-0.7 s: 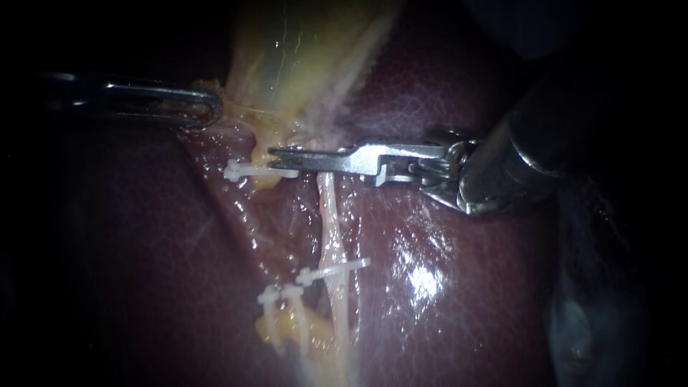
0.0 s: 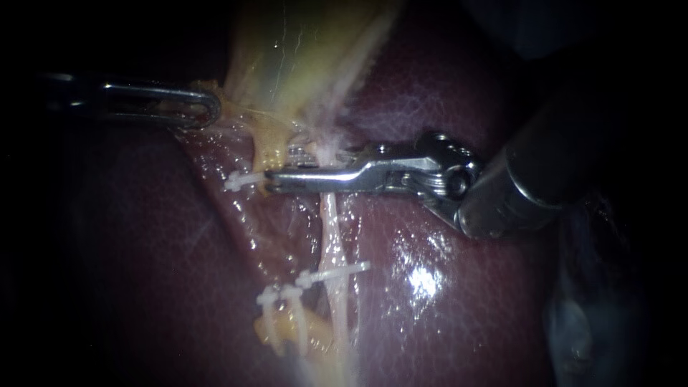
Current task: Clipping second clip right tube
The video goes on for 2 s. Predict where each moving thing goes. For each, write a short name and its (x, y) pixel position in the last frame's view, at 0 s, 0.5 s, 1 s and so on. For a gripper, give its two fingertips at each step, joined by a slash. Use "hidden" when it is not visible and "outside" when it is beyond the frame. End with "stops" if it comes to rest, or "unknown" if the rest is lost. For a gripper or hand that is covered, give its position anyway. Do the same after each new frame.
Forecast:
white surgical clip: (303, 164) (303, 245) (318, 264) (320, 275) (317, 278)
right gripper: (279, 155)/(264, 181) (269, 229)/(259, 274) (283, 249)/(281, 296) (284, 269)/(282, 300) (279, 281)/(273, 296)

